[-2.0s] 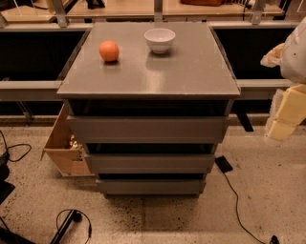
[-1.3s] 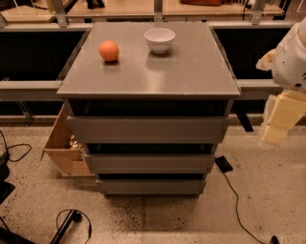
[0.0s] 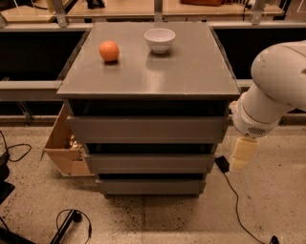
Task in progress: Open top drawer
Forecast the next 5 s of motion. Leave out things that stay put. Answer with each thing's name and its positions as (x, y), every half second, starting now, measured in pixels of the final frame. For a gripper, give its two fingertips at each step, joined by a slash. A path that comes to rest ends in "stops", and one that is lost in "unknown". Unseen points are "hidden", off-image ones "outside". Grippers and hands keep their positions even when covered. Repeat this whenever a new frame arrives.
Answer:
grey top drawer: (148, 125) (148, 125) (148, 125) (148, 125) (148, 126) (148, 129) (148, 136) (148, 138) (148, 140) (149, 143) (148, 144)
robot gripper with yellow fingers: (236, 172)/(231, 162) (219, 169)/(215, 159) (202, 163)/(200, 153) (195, 157)/(193, 148) (191, 155)/(191, 145) (192, 155)/(192, 144) (195, 152)/(195, 146) (197, 156)/(196, 149) (201, 160)/(199, 152) (205, 165)/(203, 157) (207, 168)/(205, 160)

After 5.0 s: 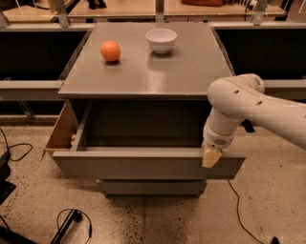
grey top drawer: (148, 144) (148, 144) (148, 144) (148, 144) (148, 144) (148, 150) (148, 156) (147, 161) (147, 164) stops
robot gripper with yellow fingers: (207, 168)/(205, 160) (206, 168)/(204, 160) (207, 169)/(205, 161) (208, 172)/(206, 163) (209, 181)/(207, 167) (213, 185)/(210, 175) (216, 190)/(213, 182) (219, 199)/(216, 190) (222, 206)/(219, 197) (225, 210)/(222, 201) (226, 210)/(222, 201)

